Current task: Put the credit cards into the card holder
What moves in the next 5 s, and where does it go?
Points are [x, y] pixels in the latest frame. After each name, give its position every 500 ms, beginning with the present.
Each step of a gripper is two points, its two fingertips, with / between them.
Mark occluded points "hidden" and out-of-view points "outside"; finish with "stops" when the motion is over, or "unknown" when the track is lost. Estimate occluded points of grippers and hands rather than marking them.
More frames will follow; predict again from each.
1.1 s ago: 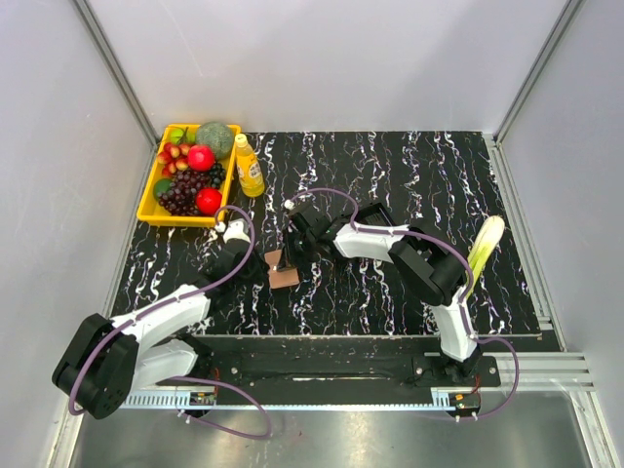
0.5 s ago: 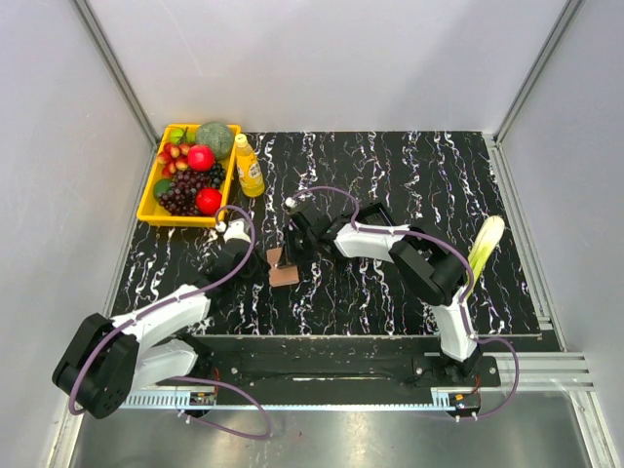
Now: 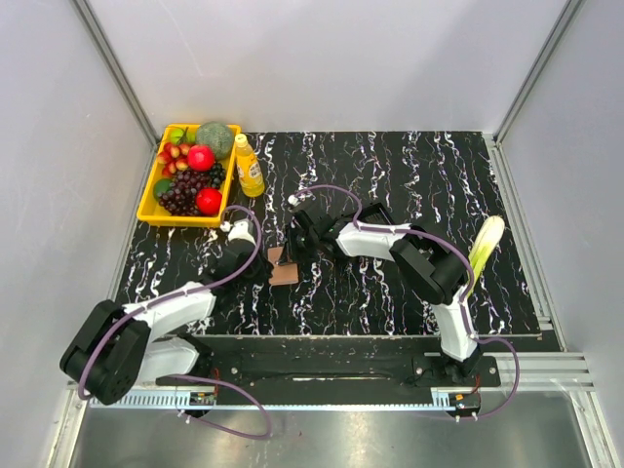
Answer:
left gripper: [274, 266]/[271, 275] [275, 266]/[272, 274] [276, 265]/[273, 273] [278, 264]/[274, 271] [278, 261]/[274, 268] [279, 260]/[275, 267] [280, 261]/[276, 270] [282, 262]/[279, 270] [283, 262]/[279, 270] [284, 260]/[280, 267] [284, 257]/[280, 265]

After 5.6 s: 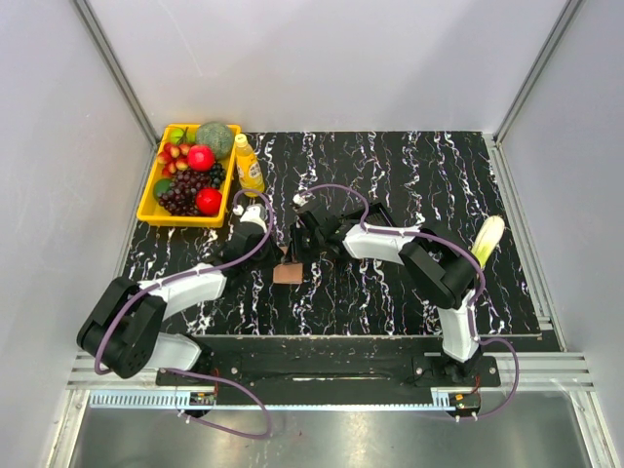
left gripper: [285, 254]/[281, 262] [284, 256]/[280, 264] [284, 257]/[280, 266] [285, 258]/[280, 268] [286, 259]/[281, 269] [287, 258]/[282, 266] [290, 255]/[285, 260] [290, 256]/[285, 261] [291, 255]/[286, 260] [289, 240]/[281, 248] [276, 228]/[270, 236]
right gripper: [285, 260]/[290, 263] [285, 262]/[290, 265] [286, 263]/[291, 265] [287, 262]/[292, 264] [288, 260]/[293, 262] [289, 258]/[293, 261] [292, 255]/[296, 258] [292, 256]/[297, 259] [293, 254]/[300, 258] [312, 236]/[327, 244] [375, 200]/[389, 210]

